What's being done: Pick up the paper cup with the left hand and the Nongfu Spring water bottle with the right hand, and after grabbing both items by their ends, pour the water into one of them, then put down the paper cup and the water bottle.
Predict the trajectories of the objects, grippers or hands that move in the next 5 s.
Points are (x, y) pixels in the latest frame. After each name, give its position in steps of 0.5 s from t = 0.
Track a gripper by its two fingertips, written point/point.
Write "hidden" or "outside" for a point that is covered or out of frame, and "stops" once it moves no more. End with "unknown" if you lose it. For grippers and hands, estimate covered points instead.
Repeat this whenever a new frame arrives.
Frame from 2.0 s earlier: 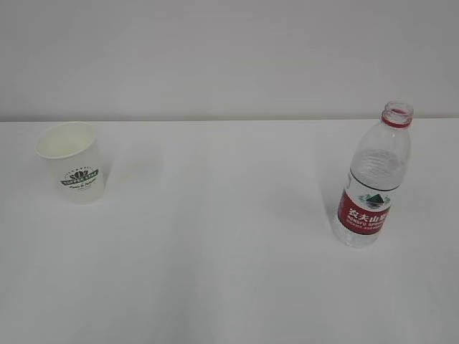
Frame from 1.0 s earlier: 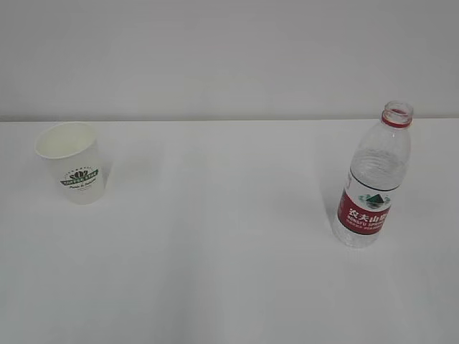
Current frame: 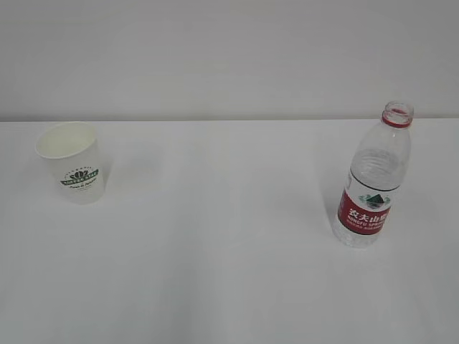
robot's left gripper: outside outside outside outside outside outside outside outside outside/(23, 176) (28, 220)/(50, 226) (29, 221)/(50, 226)
robot's right gripper: outside outside outside outside outside outside outside (454, 113)/outside (443, 166)/outside (413, 201)/(456, 192) (393, 238)/(433, 230)

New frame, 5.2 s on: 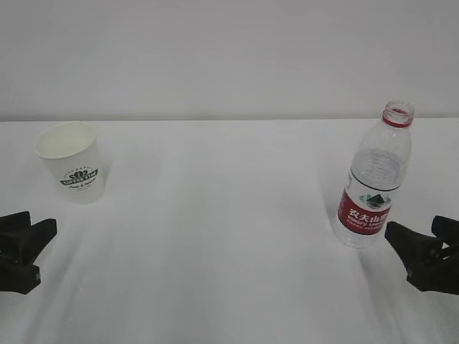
clear water bottle with red label: (373, 179) (373, 179) (373, 179) (374, 178) (374, 177) (374, 177) (374, 176) (375, 176) (379, 177) (393, 171) (410, 170)
robot's right gripper: (392, 233)/(432, 227) (369, 230)/(411, 220) (356, 223)/(395, 212) (348, 210)/(386, 199) (339, 198)/(377, 187) (341, 197)/(371, 187) (342, 196)/(369, 188) (342, 196)/(369, 188) (343, 196)/(369, 188) (355, 193)/(382, 184) (372, 192)/(400, 183)

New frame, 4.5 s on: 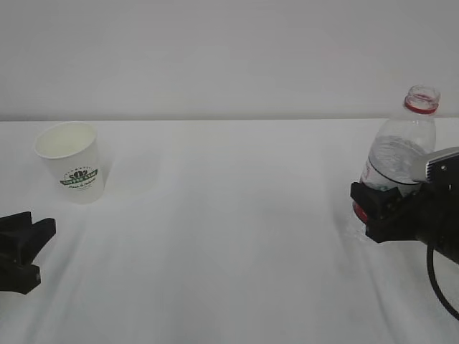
white paper cup: (73, 162) (73, 162) (73, 162) (73, 162) (73, 162) (73, 160) (75, 159) (80, 154) (83, 146) (82, 143) (82, 140)
clear water bottle with red label: (394, 170) (411, 170) (417, 172) stops
robot's left gripper: (31, 221)/(50, 226) (32, 222)/(51, 227) (20, 189)/(58, 195) (46, 187)/(84, 191) (46, 192)/(84, 195) (53, 180)/(92, 182) (55, 176)/(95, 177) (66, 171)/(104, 172) (68, 155)/(107, 155) (73, 156)/(110, 156) (70, 152)/(107, 150)
robot's right gripper: (356, 192)/(383, 183) (372, 192)/(401, 183) (375, 193)/(404, 184) (375, 193)/(404, 184) (375, 193)/(404, 184) (375, 193)/(404, 184) stops

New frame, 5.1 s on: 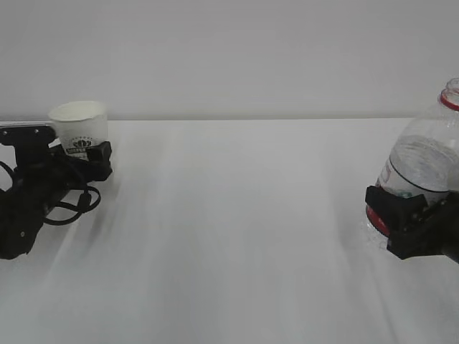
robot's left gripper: (70, 150)/(107, 148) (72, 149)/(105, 147) (72, 149)/(105, 147) (75, 149)/(105, 148) (77, 149)/(107, 148) (79, 149)/(109, 148) (77, 149)/(111, 148) (78, 149)/(111, 148) (74, 157)/(112, 156) (74, 156)/(112, 155) (75, 150)/(113, 149)

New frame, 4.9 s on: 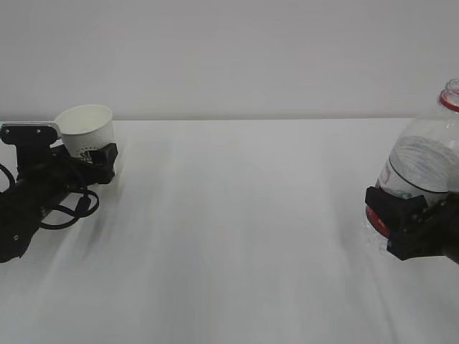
white paper cup: (88, 140) (89, 141) (89, 141) (88, 135) (86, 127) (84, 128) (88, 129) (107, 128) (126, 136) (146, 151) (158, 156)
robot's left gripper: (75, 150)/(113, 149) (75, 150)/(113, 149) (77, 155)/(115, 155) (77, 147)/(115, 146) (74, 134)/(112, 132) (76, 135)/(109, 134) (80, 135)/(112, 134) (101, 131)/(129, 135) (120, 140)/(145, 145) (141, 154)/(164, 161) (157, 158)/(176, 170)

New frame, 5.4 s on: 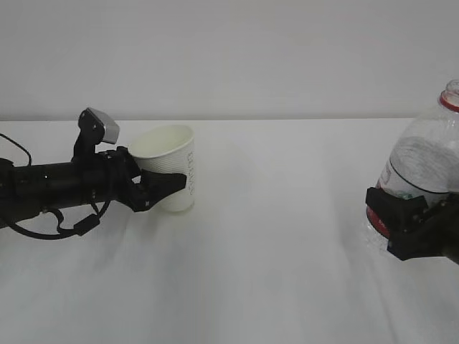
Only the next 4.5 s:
white paper cup: (166, 166) (190, 180) (213, 193) (234, 206) (248, 215) (261, 224) (273, 225) (286, 225) (301, 241) (307, 249)
clear water bottle with red label: (415, 174) (416, 174) (417, 173) (420, 173) (428, 175) (437, 178) (446, 174) (452, 168) (451, 172) (448, 175)
robot's left gripper: (166, 165)/(183, 180) (175, 166)/(190, 182) (208, 184)/(221, 205) (237, 202)/(249, 227) (250, 219)/(261, 248) (253, 221)/(264, 251) (272, 213)/(285, 242) (279, 219)/(293, 249) (297, 234)/(311, 269) (301, 243)/(313, 280)
robot's right gripper: (372, 197)/(401, 187) (375, 195)/(404, 186) (375, 195)/(404, 186) (375, 195)/(404, 187) (375, 208)/(403, 199) (393, 203)/(424, 192) (412, 204)/(444, 193) (414, 197)/(447, 183) (415, 202)/(447, 184) (416, 204)/(447, 182)

